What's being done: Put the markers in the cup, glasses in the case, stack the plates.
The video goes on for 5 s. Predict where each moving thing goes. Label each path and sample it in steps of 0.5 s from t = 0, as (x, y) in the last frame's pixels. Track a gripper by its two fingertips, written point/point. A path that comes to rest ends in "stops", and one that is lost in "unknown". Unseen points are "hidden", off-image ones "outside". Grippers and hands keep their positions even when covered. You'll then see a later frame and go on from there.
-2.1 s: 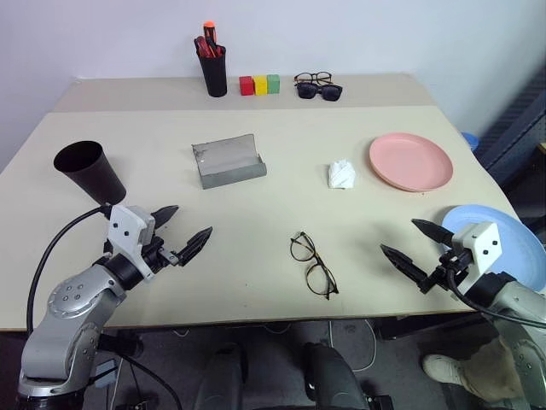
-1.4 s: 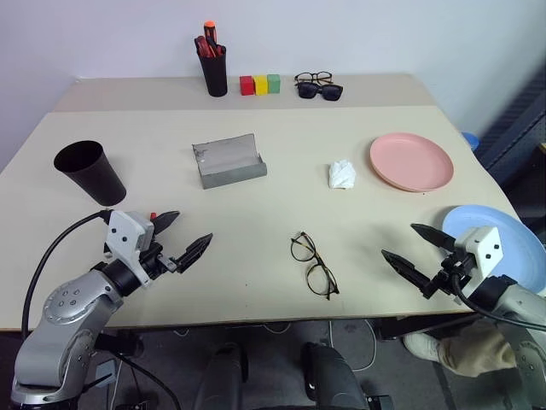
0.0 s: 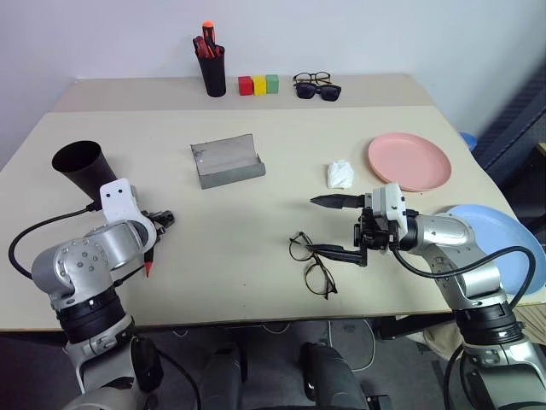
red and black marker: (151, 244) (169, 244) (90, 122) (45, 97) hidden hidden (88, 179) (88, 179) (83, 181) hidden hidden
white marker with black cap: hidden hidden (108, 231) (108, 231) hidden (102, 235) (102, 235) (102, 235) (102, 237) (160, 156) (89, 124)
gray glasses case: (229, 161) (229, 161) (229, 161) (229, 161) (228, 161) (224, 161) (222, 161) (222, 161) (218, 162) (230, 160) (228, 161)
blue plate: (495, 249) (495, 249) (495, 249) (495, 249) (494, 249) (489, 247) (487, 246) (487, 246) (483, 243) (496, 251) (493, 249)
crumpled white tissue: (341, 174) (341, 174) (341, 174) (341, 174) (340, 174) (336, 173) (334, 173) (334, 173) (330, 173) (343, 174) (340, 173)
left gripper: (130, 224)/(170, 219) (162, 229)/(171, 227) (76, 91)/(87, 89) (35, 71)/(51, 70) (62, 108)/(97, 110) (83, 171)/(132, 171) (76, 211)/(122, 209) (77, 221)/(112, 220) (95, 224)/(103, 223) (158, 142)/(167, 141) (79, 101)/(89, 99)
right gripper: (310, 200)/(305, 246) (313, 196)/(306, 243) (303, 185)/(295, 228) (301, 186)/(292, 229) (301, 183)/(292, 227) (303, 182)/(294, 224) (303, 183)/(293, 225) (303, 186)/(293, 228) (313, 185)/(300, 226) (306, 179)/(293, 220) (303, 174)/(289, 214)

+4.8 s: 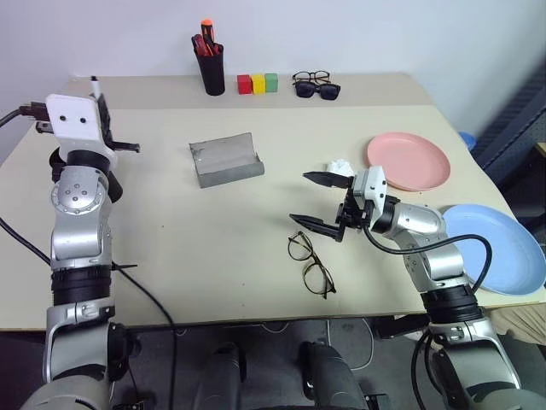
white marker with black cap: (102, 120) (71, 132) hidden (94, 172) stops
gray glasses case: (228, 161) (228, 161) (228, 161) (228, 161) (228, 161) (228, 161) (228, 161) (228, 164) (249, 179) (262, 206) (263, 204)
left gripper: (93, 96)/(102, 93) (58, 109)/(69, 107) (66, 116)/(111, 112) (178, 144)/(202, 157) (223, 168)/(231, 177) (226, 169)/(232, 177) (216, 161)/(228, 185) (215, 176)/(222, 187) (230, 194)/(235, 202) (238, 223)/(243, 231) (242, 222)/(247, 230)
right gripper: (303, 174)/(289, 214) (303, 173)/(288, 213) (308, 176)/(294, 215) (338, 186)/(319, 222) (358, 189)/(333, 222) (361, 182)/(334, 215) (360, 183)/(334, 216) (361, 188)/(335, 220) (362, 187)/(335, 219) (365, 193)/(339, 224) (369, 199)/(343, 230)

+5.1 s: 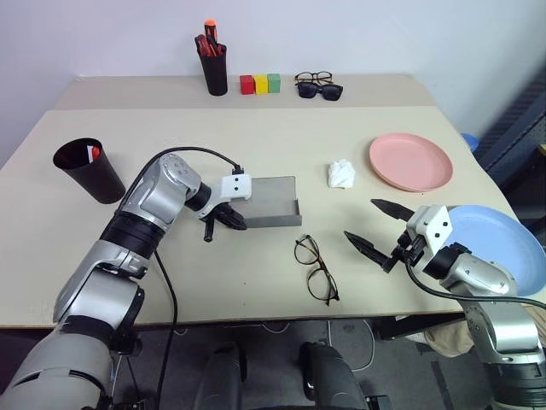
red and black marker: (101, 173) (101, 173) (101, 173) (101, 173) (101, 173) (101, 173) (101, 173) (101, 173) (98, 173) (91, 176) (86, 178)
white marker with black cap: (97, 171) (97, 171) (97, 171) (97, 171) (97, 171) (97, 171) (97, 171) (97, 171) (94, 172) (87, 175) (82, 177)
gray glasses case: (263, 202) (263, 202) (262, 202) (262, 202) (262, 202) (262, 202) (262, 202) (262, 202) (259, 201) (253, 199) (247, 197)
thin tortoiseshell glasses: (317, 269) (317, 269) (317, 269) (317, 269) (316, 269) (314, 270) (314, 270) (317, 266) (308, 244) (280, 210) (253, 179)
blue plate: (493, 249) (493, 249) (493, 249) (493, 249) (493, 249) (493, 249) (493, 249) (493, 249) (491, 248) (486, 245) (482, 243)
left gripper: (243, 220)/(247, 228) (239, 211)/(244, 227) (232, 200)/(238, 226) (225, 189)/(231, 225) (210, 180)/(222, 217) (198, 175)/(214, 210) (185, 176)/(204, 209) (166, 186)/(189, 218) (158, 206)/(179, 241) (169, 226)/(177, 268) (177, 244)/(177, 292)
right gripper: (370, 200)/(344, 231) (355, 218)/(332, 249) (335, 236)/(316, 268) (315, 255)/(299, 286) (316, 253)/(301, 283) (321, 252)/(306, 281) (318, 257)/(305, 281) (312, 257)/(307, 266) (302, 238)/(301, 244) (275, 205)/(273, 213) (249, 174)/(247, 182)

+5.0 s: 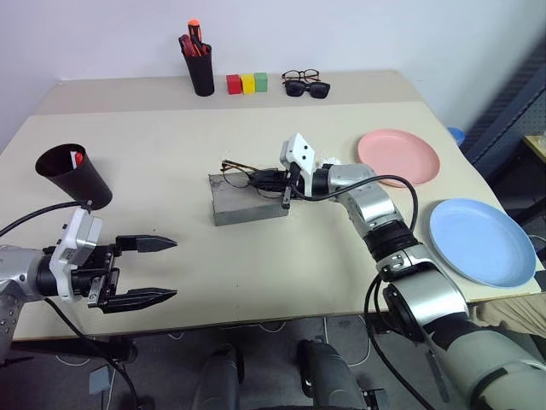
red and black marker: (86, 178) (85, 178) (81, 180) hidden (98, 173) (98, 173) (100, 173) (102, 172) (100, 173) stops
white marker with black cap: (82, 177) (81, 177) (77, 179) hidden (95, 172) (95, 172) (97, 171) (99, 170) (96, 172) stops
gray glasses case: (247, 197) (247, 198) (246, 199) (257, 197) (257, 198) (258, 206) stops
thin tortoiseshell glasses: (253, 179) (242, 188) (247, 202) (257, 200) (257, 200) (257, 202) hidden hidden hidden hidden hidden
blue plate: (482, 243) (481, 242) (481, 242) (494, 249) (494, 249) (494, 249) (496, 250) (498, 252) (499, 253) (495, 235) (455, 168)
crumpled white tissue: (330, 172) (329, 172) (329, 171) (340, 173) (340, 173) (340, 173) (342, 174) (343, 174) (340, 174) stops
left gripper: (177, 244)/(177, 292) (181, 241)/(181, 290) (183, 203)/(189, 241) (208, 142)/(218, 152) (235, 159)/(241, 166) (250, 179)/(255, 184) (275, 188)/(279, 196) (313, 192)/(316, 207) (321, 194)/(324, 224) (324, 190)/(330, 226) (313, 172)/(335, 199)
right gripper: (249, 174)/(247, 182) (240, 178)/(237, 191) (269, 177)/(260, 211) (350, 209)/(331, 242) (379, 219)/(350, 248) (390, 220)/(358, 248) (419, 219)/(383, 240) (460, 228)/(424, 239) (457, 241)/(440, 248) (451, 230)/(445, 235) (417, 175)/(411, 180)

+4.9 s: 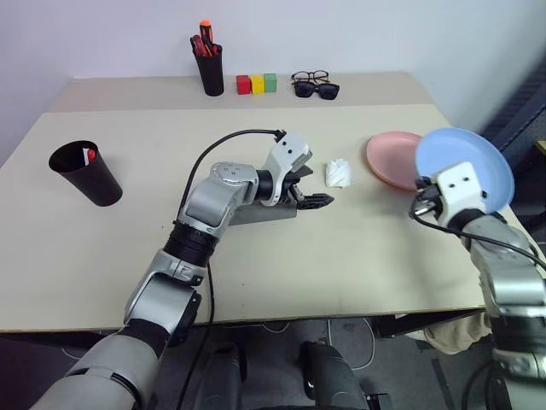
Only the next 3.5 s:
red and black marker: (98, 174) (96, 175) (96, 175) (95, 176) (91, 178) stops
white marker with black cap: (95, 173) (92, 174) (92, 174) (91, 175) (88, 177) stops
blue plate: (464, 170) (418, 160) (409, 155) (410, 157) (405, 155) stops
crumpled white tissue: (339, 173) (337, 173) (337, 173) (337, 171) (338, 157) (372, 126) (389, 138) (386, 157)
left gripper: (313, 172)/(334, 199) (311, 174)/(338, 197) (291, 183)/(315, 207) (281, 184)/(305, 210) (278, 184)/(303, 208) (292, 176)/(318, 202) (301, 168)/(328, 194) (299, 165)/(327, 190)
right gripper: (424, 177)/(418, 182) (391, 167)/(385, 173) (358, 144)/(333, 161) (344, 166)/(322, 178) (343, 160)/(331, 164) (376, 134)/(368, 136) (401, 131)/(386, 135) (406, 140)/(386, 145)

